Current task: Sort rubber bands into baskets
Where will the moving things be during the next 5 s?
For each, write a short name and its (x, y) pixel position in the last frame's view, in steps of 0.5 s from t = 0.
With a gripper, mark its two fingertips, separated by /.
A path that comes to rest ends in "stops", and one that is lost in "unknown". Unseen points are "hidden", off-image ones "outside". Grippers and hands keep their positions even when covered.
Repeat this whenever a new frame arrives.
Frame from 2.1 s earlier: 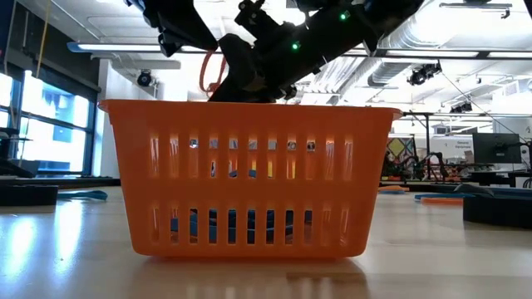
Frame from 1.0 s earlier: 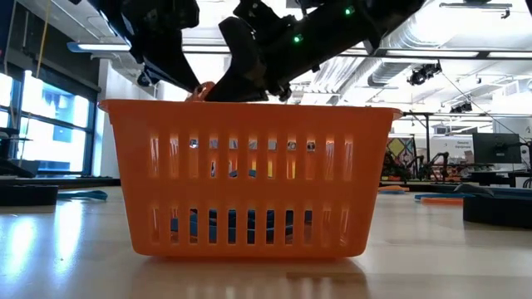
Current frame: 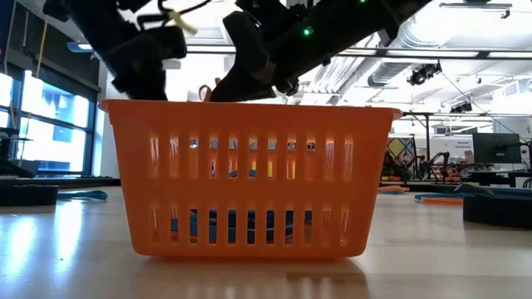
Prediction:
red rubber band: (209, 96) (219, 96) (240, 93) hidden hidden hidden hidden hidden hidden hidden hidden
robot's left gripper: (179, 127)/(179, 127) (148, 160)/(148, 160) (166, 148)/(165, 148) (194, 131)/(191, 126) stops
robot's right gripper: (213, 100)/(213, 100) (225, 99)/(225, 99) (248, 99)/(248, 99) (266, 130)/(266, 130) (270, 144)/(270, 144) (270, 141)/(270, 141) (274, 130)/(274, 130) (277, 138)/(277, 138) (272, 170)/(272, 170) (270, 177)/(270, 177) (268, 177)/(272, 177)

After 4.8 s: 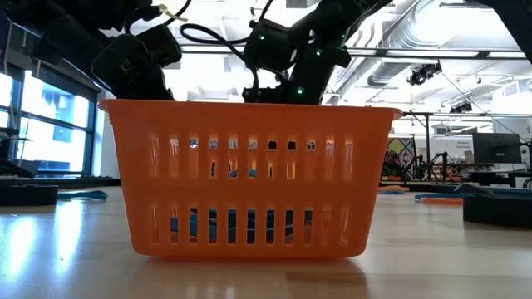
blue rubber band: (441, 197) (441, 197) (441, 197) (441, 197) (441, 197) (441, 197) (441, 197) (441, 197) (441, 197) (441, 196) (422, 182)
robot's left gripper: (195, 131)/(193, 126) (195, 131)/(193, 126) (195, 131)/(192, 127) (195, 131)/(192, 126) (196, 129)/(194, 124) (198, 128)/(196, 122) (198, 126)/(197, 122) (198, 126)/(197, 123) (198, 126)/(197, 123) (197, 117)/(196, 117) (194, 109)/(194, 109)
robot's right gripper: (269, 178)/(272, 177) (270, 157)/(270, 157) (282, 57)/(282, 58) (364, 98)/(364, 98) (397, 121)/(397, 121) (426, 138)/(427, 139) (425, 153)/(428, 152) (414, 179)/(416, 178) (415, 193)/(418, 191) (413, 198)/(413, 198) (405, 179)/(405, 179)

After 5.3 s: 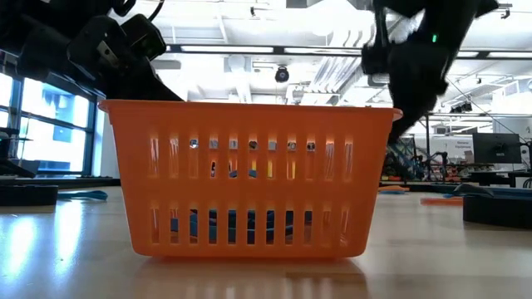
blue rubber band: (399, 164) (352, 77) (274, 81) (263, 148) (260, 211) (259, 223) stops
robot's right gripper: (390, 143)/(390, 143) (341, 45)/(341, 45) (264, 33)/(264, 33) (247, 128)/(247, 128) (248, 115)/(251, 127) (284, 62)/(286, 74) (357, 105)/(358, 105) (386, 153)/(386, 153) (390, 167)/(390, 167) (392, 168)/(392, 168) (388, 170)/(397, 170)

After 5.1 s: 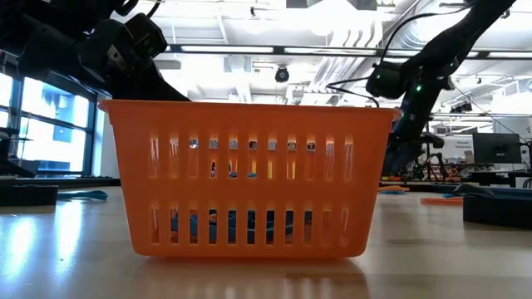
orange-red rubber band: (391, 189) (391, 189) (391, 189) (390, 188) (388, 188) (387, 189) (385, 189) (382, 190) stops
robot's right gripper: (384, 173)/(393, 173) (379, 192)/(388, 191) (371, 186)/(379, 185) (371, 188)/(378, 187) (373, 188)/(373, 188) (373, 186)/(377, 186) (369, 195)/(374, 194) (362, 174)/(362, 174) (355, 160)/(356, 160) (365, 189)/(374, 187) (367, 198)/(373, 198)

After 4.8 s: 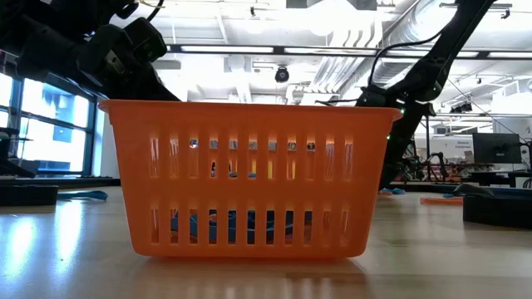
orange-red rubber band: (379, 193) (377, 191) hidden (289, 103) hidden hidden hidden hidden hidden hidden hidden
robot's left gripper: (194, 115)/(194, 115) (194, 116)/(194, 116) (193, 116)/(193, 116) (194, 116)/(194, 115) (194, 116)/(194, 116) (194, 116)/(194, 116) (196, 115)/(196, 115) (194, 117)/(194, 117) (195, 115)/(195, 115) (200, 122)/(200, 122) (184, 160)/(184, 160)
robot's right gripper: (366, 196)/(375, 196) (366, 193)/(366, 193) (334, 146)/(334, 146) (283, 102)/(283, 102) (260, 142)/(260, 142) (263, 173)/(267, 174) (247, 149)/(252, 151) (269, 131)/(269, 131) (338, 110)/(338, 110) (362, 111)/(362, 111) (362, 112)/(362, 112)

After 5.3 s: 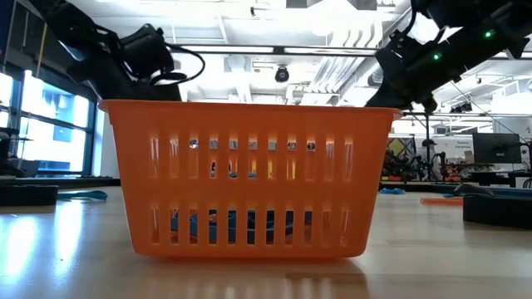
blue rubber band: (81, 196) (80, 196) (78, 196) (75, 195) (109, 177) (196, 131) (221, 154) (227, 197) (231, 223) stops
robot's left gripper: (170, 168)/(170, 168) (151, 177)/(146, 175) (106, 192)/(96, 192) (90, 197)/(83, 200) (118, 172)/(118, 172) (200, 98)/(200, 98) (221, 124)/(221, 124) (227, 160)/(213, 154) (211, 87)/(186, 73) (68, 148)/(46, 144) (35, 188)/(15, 191)
robot's right gripper: (363, 112)/(363, 112) (363, 110)/(363, 110) (364, 111)/(364, 111) (364, 112)/(364, 112) (362, 112)/(362, 112) (360, 125)/(360, 125) stops

